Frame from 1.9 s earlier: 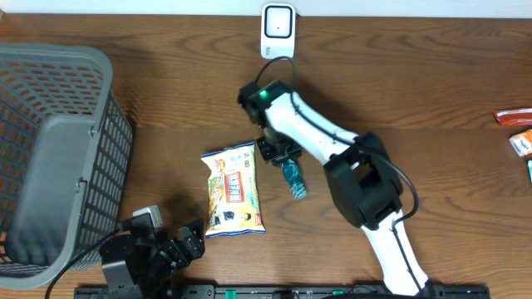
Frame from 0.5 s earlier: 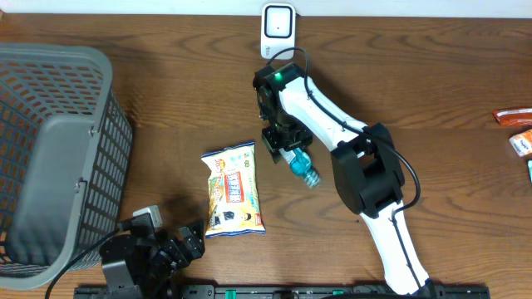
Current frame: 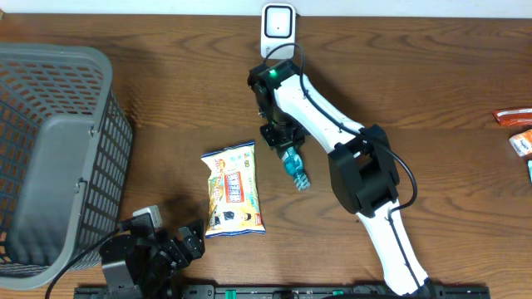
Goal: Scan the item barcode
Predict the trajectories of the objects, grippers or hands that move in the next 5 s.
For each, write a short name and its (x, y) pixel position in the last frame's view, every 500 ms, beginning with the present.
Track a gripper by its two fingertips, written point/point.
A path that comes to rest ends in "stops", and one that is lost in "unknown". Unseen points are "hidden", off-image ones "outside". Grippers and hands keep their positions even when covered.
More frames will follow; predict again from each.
teal mouthwash bottle: (288, 154) (308, 146) (309, 143) (310, 142) (310, 142) (310, 142) (310, 142) (309, 142) (307, 142) (311, 138) (316, 137)
robot's right gripper: (284, 155)/(291, 152) (299, 146)/(315, 139) (295, 148)/(315, 139) (291, 127)/(318, 118) (333, 134)/(387, 123) (304, 148)/(345, 142) (306, 150)/(339, 145) (300, 158)/(327, 152) (301, 154)/(319, 149) (308, 153)/(317, 151) (313, 153)/(325, 149)

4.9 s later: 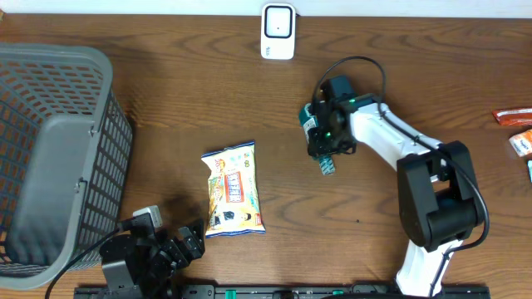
teal mouthwash bottle: (316, 137) (316, 138) (316, 139) (313, 140) (300, 147) (284, 154) (284, 150) (288, 157) (293, 162) (280, 156) (267, 150)
robot's right gripper: (313, 153)/(324, 150) (311, 153)/(327, 147) (314, 153)/(323, 149) (310, 157)/(320, 153) (294, 171)/(301, 167) (285, 169)/(291, 165) (287, 166)/(296, 160) (290, 179)/(305, 168) (299, 183)/(307, 177) (281, 178)/(289, 174) (259, 171)/(263, 168)

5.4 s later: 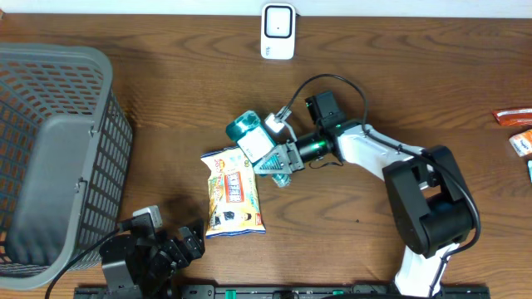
teal mouthwash bottle: (256, 145) (276, 159) (290, 165) (291, 141) (290, 93) (279, 30) (278, 18) (344, 32) (410, 46) (469, 83) (493, 110)
robot's right gripper: (256, 169)/(256, 167) (279, 182)/(281, 178) (290, 198)/(292, 191) (291, 161)/(297, 152) (290, 108)/(299, 101) (287, 49)/(295, 42) (288, 26)/(296, 18) (296, 32)/(304, 24) (394, 45)/(406, 40) (477, 109)/(489, 109) (482, 109)/(523, 119)

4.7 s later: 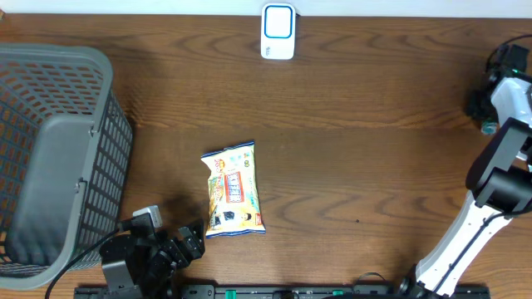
teal mouthwash bottle: (490, 104) (495, 114) stops
yellow snack bag: (234, 189) (234, 189) (234, 189) (234, 189) (237, 190) (243, 191) (249, 190) (249, 184) (240, 173) (236, 165) (259, 179)
robot's right gripper: (489, 114)/(503, 116) (481, 85)/(523, 99) (382, 51)/(413, 74) (235, 125)/(275, 122) (205, 183)/(242, 168) (214, 198)/(248, 181) (243, 191)/(250, 188) (247, 179)/(247, 179) (239, 170)/(239, 170) (223, 167)/(223, 167) (227, 168)/(227, 168)

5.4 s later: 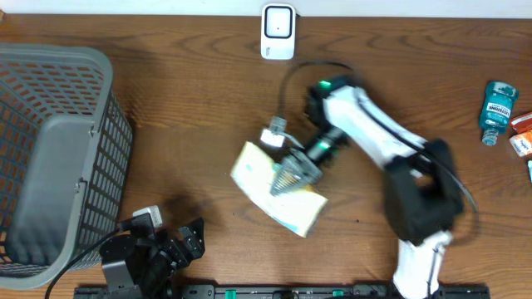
yellow snack bag: (278, 189) (300, 203) (322, 216) (318, 193) (323, 147) (316, 96) (306, 37) (315, 22) (319, 21) (318, 22) (399, 37)
robot's right gripper: (274, 193)/(274, 193) (317, 221)/(317, 221) (317, 221)/(317, 221) (311, 201)/(311, 201) (317, 147)/(317, 147) (320, 103)/(320, 103) (313, 43)/(313, 43) (314, 27)/(314, 27) (310, 15)/(310, 15) (311, 26)/(311, 26) outside

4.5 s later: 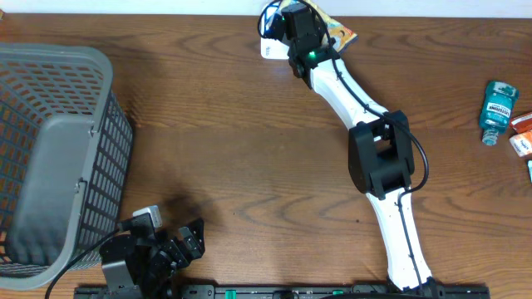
teal mouthwash bottle: (498, 111) hidden hidden (498, 111) hidden (520, 123) hidden hidden hidden hidden (520, 123)
yellow snack bag: (318, 22) (399, 37) (463, 63) (472, 110) (487, 121) stops
orange and white packet: (523, 143) hidden hidden hidden hidden hidden hidden hidden hidden hidden (530, 152)
robot's right gripper: (311, 26)/(311, 26) outside (466, 71)/(466, 71) (474, 110)/(474, 110) (471, 115)/(505, 118) (483, 20)/outside (438, 14)/(506, 8) (431, 68)/(494, 64) (418, 122)/(476, 119) (406, 127)/(463, 122) (391, 159)/(442, 153)

